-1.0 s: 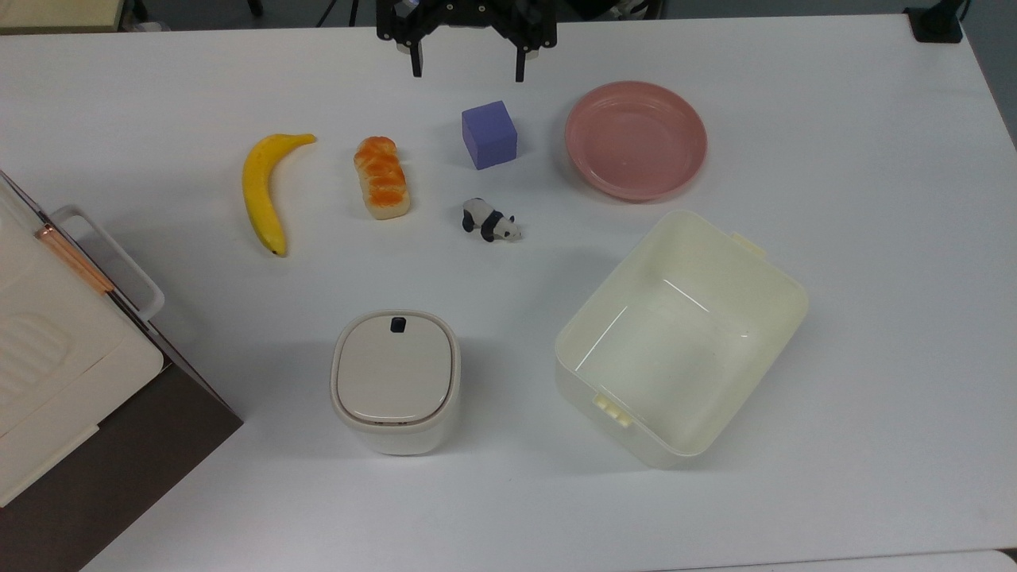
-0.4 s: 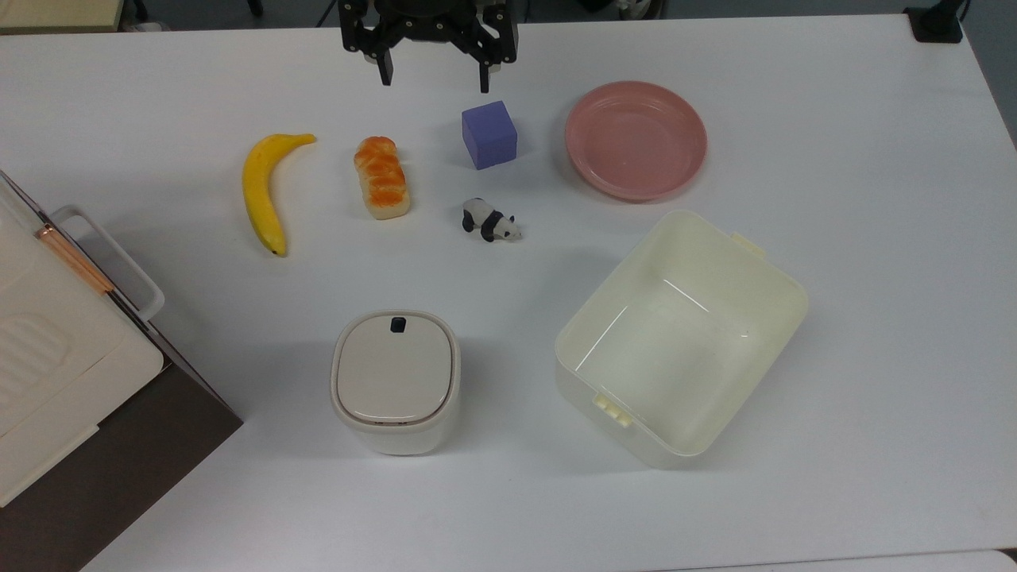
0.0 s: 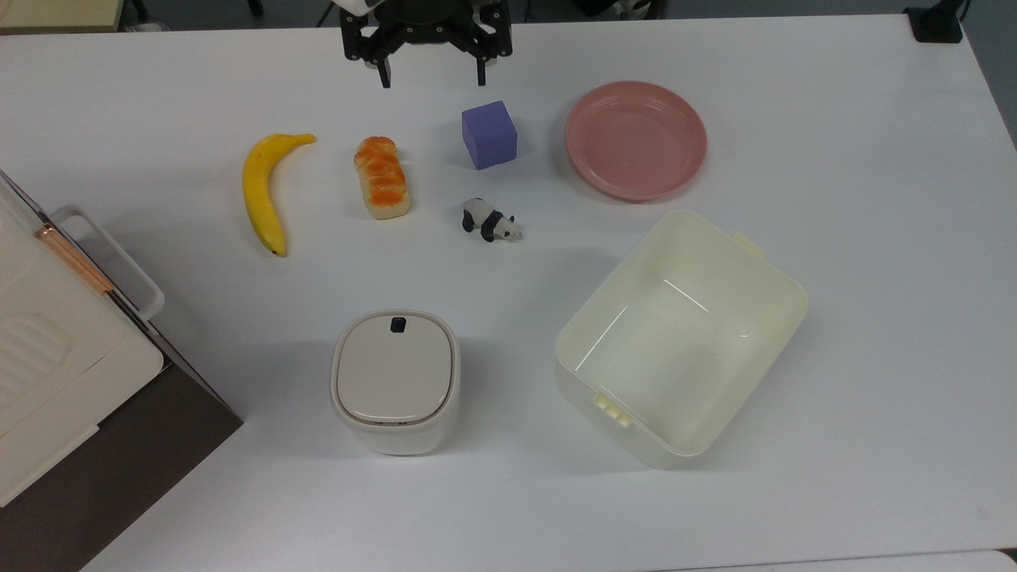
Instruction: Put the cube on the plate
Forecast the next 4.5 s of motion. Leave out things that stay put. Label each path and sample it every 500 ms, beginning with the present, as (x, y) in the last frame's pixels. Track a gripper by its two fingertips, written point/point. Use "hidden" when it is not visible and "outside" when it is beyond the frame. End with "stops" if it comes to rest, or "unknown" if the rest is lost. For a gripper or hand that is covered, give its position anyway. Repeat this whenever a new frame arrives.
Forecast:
purple cube: (489, 135) (489, 135) (489, 135) (489, 135) (489, 135) (499, 136) (580, 121) (637, 131) stops
gripper: (390, 79)/(476, 78) (422, 88)/(496, 72) (453, 102)/(517, 79) (455, 121)/(515, 98) (466, 135)/(506, 117) (475, 132)/(508, 118) (569, 115)/(599, 98) (616, 113)/(663, 84) (588, 122)/(647, 96) (410, 85)/(494, 86)

